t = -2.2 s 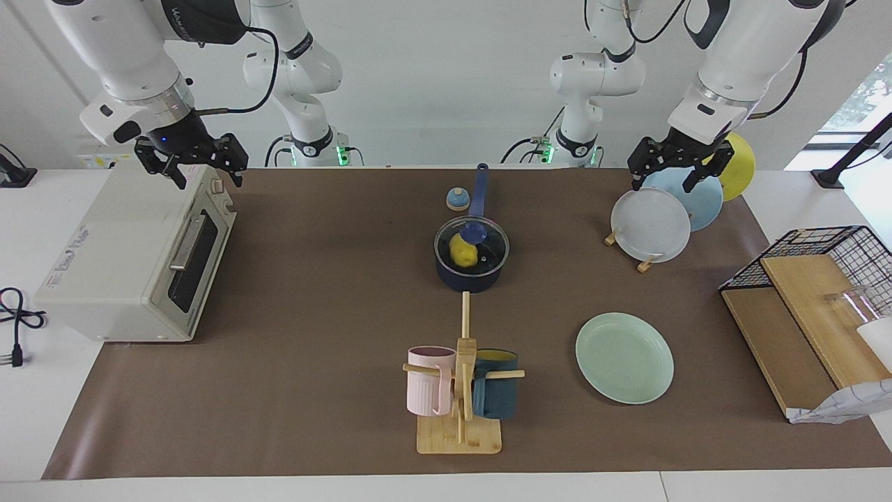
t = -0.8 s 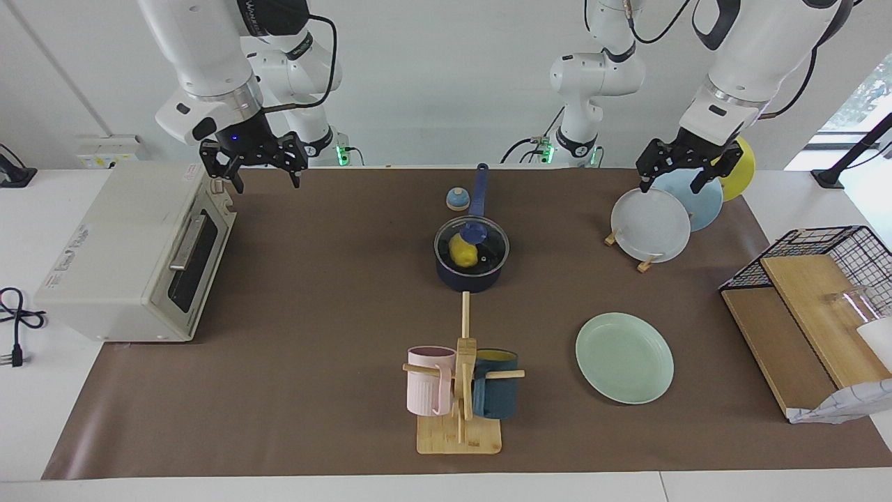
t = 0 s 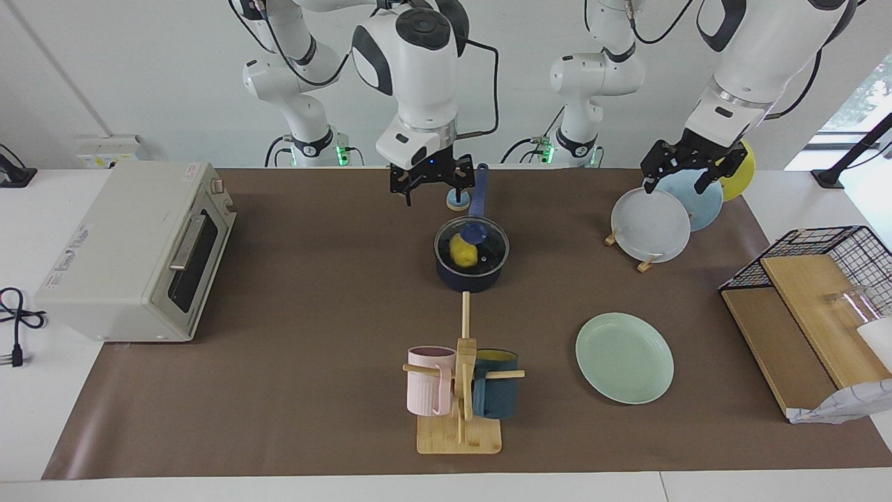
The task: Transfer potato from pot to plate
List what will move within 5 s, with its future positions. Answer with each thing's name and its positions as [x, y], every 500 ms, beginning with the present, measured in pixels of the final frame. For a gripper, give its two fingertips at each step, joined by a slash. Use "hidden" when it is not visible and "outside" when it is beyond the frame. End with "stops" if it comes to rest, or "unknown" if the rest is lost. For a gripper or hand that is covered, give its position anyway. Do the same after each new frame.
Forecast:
glass lid with blue knob: [471, 244] [471, 244] [471, 244] [471, 244] [471, 244] [471, 244] [471, 244] [465, 243] [422, 259] [343, 293] [290, 315]
robot's left gripper: [651, 190]/[698, 189] [651, 190]/[698, 189] [650, 190]/[697, 189] [646, 189]/[694, 189] [644, 190]/[690, 189] [640, 188]/[686, 187] [640, 187]/[686, 187] [639, 187]/[685, 187] [609, 188]/[655, 187] [516, 203]/[558, 201] [466, 237]/[504, 233]
robot's right gripper: [411, 204]/[456, 201] [441, 218]/[482, 214] [449, 225]/[489, 221] [456, 233]/[494, 230] [454, 236]/[492, 234] [455, 238]/[488, 236] [458, 239]/[485, 238] [458, 236]/[485, 234] [407, 252]/[437, 248] [321, 286]/[353, 279] [264, 314]/[295, 304]

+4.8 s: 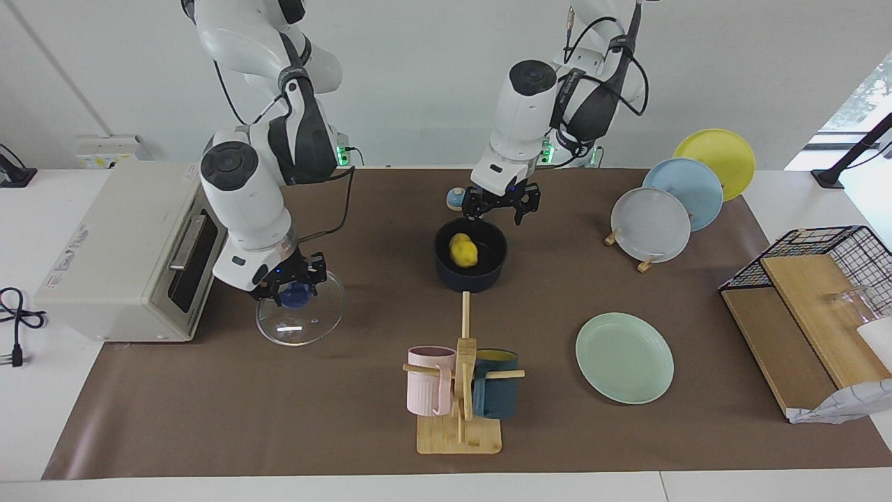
glass lid with blue knob: [300, 308] [278, 325] stops
yellow potato: [463, 251] [463, 251] [463, 251] [463, 251] [464, 252] [464, 252] [468, 252] [492, 246] [551, 264] [616, 307] [631, 356]
robot's left gripper: [477, 225]/[516, 222] [465, 246]/[502, 241] [454, 250]/[490, 244] [448, 252]/[483, 246] [448, 255]/[482, 249] [450, 256]/[474, 252] [452, 257]/[474, 253] [474, 244]/[499, 237] [552, 264]/[578, 258] [610, 307]/[637, 303] [622, 356]/[648, 353]
robot's right gripper: [281, 302]/[313, 293] [259, 322]/[288, 312] [262, 324]/[292, 313] [245, 315]/[288, 300] [212, 245]/[263, 236] [209, 192]/[261, 191] [206, 194]/[257, 193] [204, 193]/[255, 193] [191, 196]/[242, 197] [176, 197]/[225, 199] [178, 193]/[228, 194]

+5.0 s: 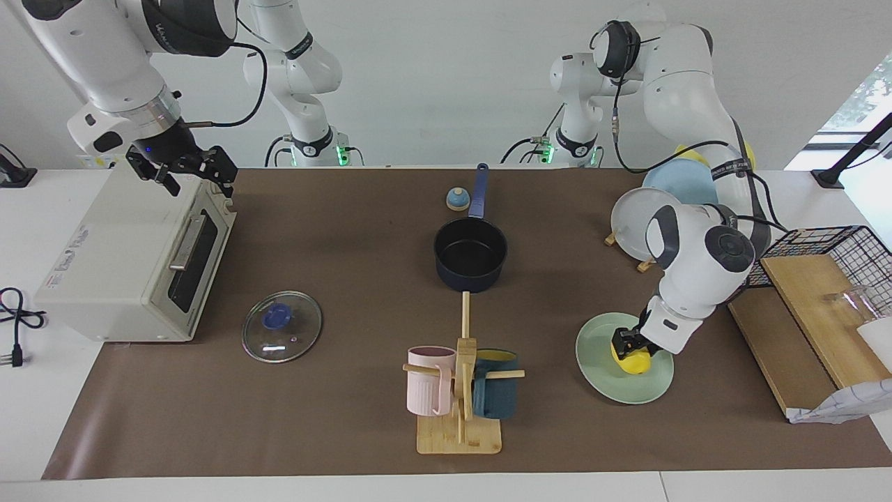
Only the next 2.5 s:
robot's left gripper: [622, 356]/[648, 353] [620, 359]/[651, 355] [642, 336]/[684, 331] [674, 249]/[720, 243] [664, 195]/[709, 190] [658, 189]/[703, 185]

